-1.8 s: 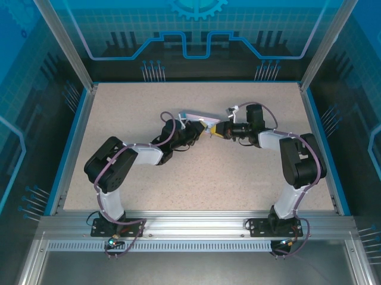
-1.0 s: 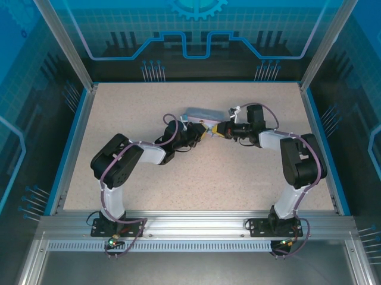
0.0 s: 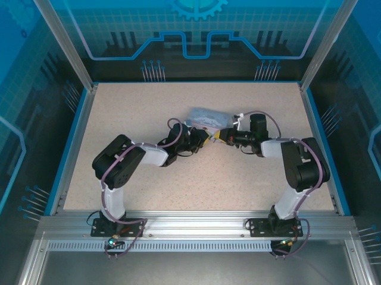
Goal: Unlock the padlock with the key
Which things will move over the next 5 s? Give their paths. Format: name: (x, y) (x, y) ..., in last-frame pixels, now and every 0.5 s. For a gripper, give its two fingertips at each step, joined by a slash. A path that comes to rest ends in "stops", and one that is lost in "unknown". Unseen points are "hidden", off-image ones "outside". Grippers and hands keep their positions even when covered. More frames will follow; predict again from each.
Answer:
small metal keys: (214, 138) (222, 140) (224, 140) (222, 137) (218, 134) (217, 131) (217, 130) (216, 129) (215, 138) (223, 139) (218, 133)
robot's left gripper: (209, 137)/(210, 136) (212, 139)/(212, 138) (212, 138)/(213, 137) (210, 133)/(210, 132) stops
robot's right gripper: (215, 136)/(215, 136) (224, 139)/(224, 139) (225, 137)/(226, 137) (221, 137)/(221, 137) (219, 132)/(219, 132) (219, 129)/(219, 129) (218, 127)/(218, 127) (218, 127)/(218, 127) (216, 137)/(216, 137) (224, 137)/(224, 137) (219, 130)/(219, 130)

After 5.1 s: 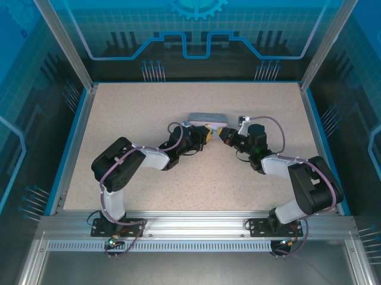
small metal keys: (217, 132) (218, 133) (217, 133) (218, 133) (217, 133) (217, 133) (215, 137) (215, 140) (222, 143) (218, 144) (219, 143)
robot's right gripper: (219, 131)/(219, 131) (220, 131)/(220, 131) (219, 132)/(219, 132) (219, 131)/(219, 131) (219, 131)/(219, 131) (219, 131)/(219, 131) (216, 136)/(216, 136) (217, 138)/(217, 138) (223, 141)/(223, 141) (219, 141)/(219, 141) (220, 141)/(220, 141)

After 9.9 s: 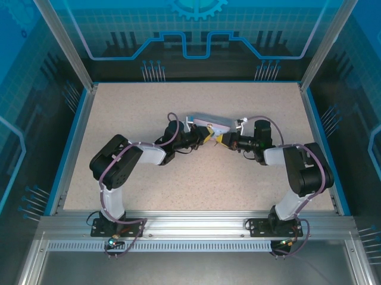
small metal keys: (216, 141) (217, 140) (216, 138) (215, 136) (215, 134) (215, 133) (214, 133) (212, 133) (211, 134) (211, 136) (218, 141)
robot's right gripper: (217, 139)/(217, 139) (217, 138)/(217, 138) (217, 135)/(217, 135) (216, 134)/(216, 134) (216, 131)/(216, 131) (215, 131)/(215, 131) (214, 129)/(214, 129) (212, 131)/(212, 131) (211, 130)/(211, 130) (211, 135)/(215, 138) (215, 145)/(223, 140)

